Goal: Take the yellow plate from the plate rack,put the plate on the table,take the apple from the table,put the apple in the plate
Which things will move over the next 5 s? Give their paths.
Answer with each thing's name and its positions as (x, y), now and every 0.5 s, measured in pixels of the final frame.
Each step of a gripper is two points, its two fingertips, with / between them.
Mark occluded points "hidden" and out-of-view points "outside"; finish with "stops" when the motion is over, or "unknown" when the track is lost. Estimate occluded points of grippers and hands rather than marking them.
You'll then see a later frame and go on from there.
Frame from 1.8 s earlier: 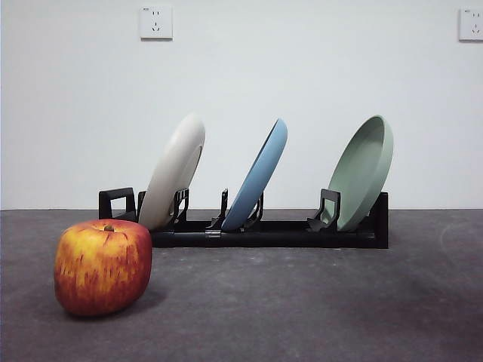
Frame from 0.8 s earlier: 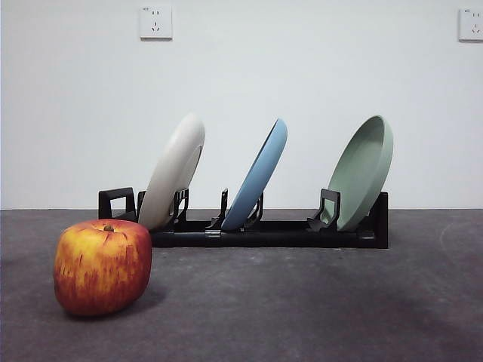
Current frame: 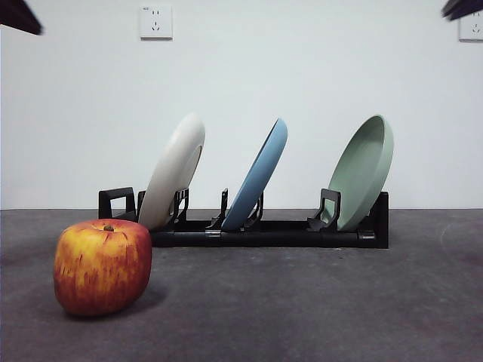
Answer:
pale cream plate: (172, 172) (172, 172) (172, 172) (169, 154) (163, 78) (226, 90) (300, 219) (320, 280) (318, 267) (320, 278) (320, 281)
left gripper: (41, 32)/(68, 0) (118, 74)/(148, 46) (163, 106)/(189, 90) (177, 106)/(193, 105) (175, 44)/(189, 45) outside (354, 206)/(367, 218) (383, 301)/(406, 319) (342, 235)/(390, 262) outside outside
right gripper: (442, 14)/(449, 20) (422, 37)/(449, 60) (412, 48)/(447, 79) (411, 48)/(446, 79) (415, 49)/(451, 76) (426, 48)/(464, 68) outside outside outside outside outside

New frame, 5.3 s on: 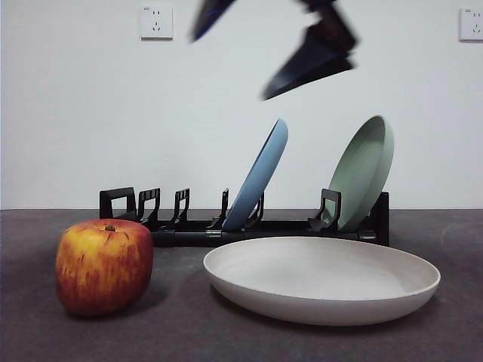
red and yellow apple: (103, 267) (103, 267) (99, 266) (171, 147) (314, 31) (338, 111) (313, 244) (311, 249) (314, 248) stops
right gripper: (193, 39)/(263, 98) (57, 157)/(157, 180) (52, 284)/(144, 269) (134, 164)/(206, 155) (281, 38)/(344, 49) (304, 121)/(372, 128) (281, 261)/(346, 255) (278, 267)/(345, 263) (267, 208)/(339, 214) (277, 86)/(342, 101) (314, 0)/(361, 13)

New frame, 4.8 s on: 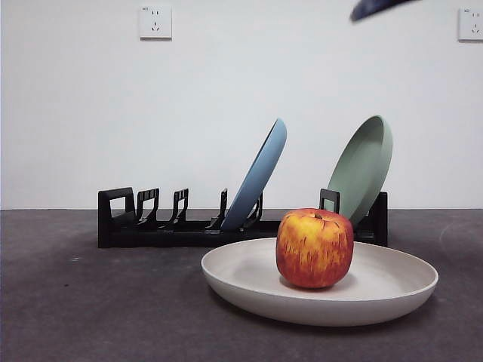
left gripper: outside outside (63, 84)/(72, 74) (41, 69)/(49, 60) outside outside outside outside outside outside outside
right gripper: (294, 0)/(352, 19) (349, 2)/(378, 6) (417, 99)/(421, 107) (417, 98)/(422, 107) (417, 98)/(422, 106) (417, 98)/(422, 106) (417, 98)/(422, 106) (417, 98)/(422, 106) outside outside outside

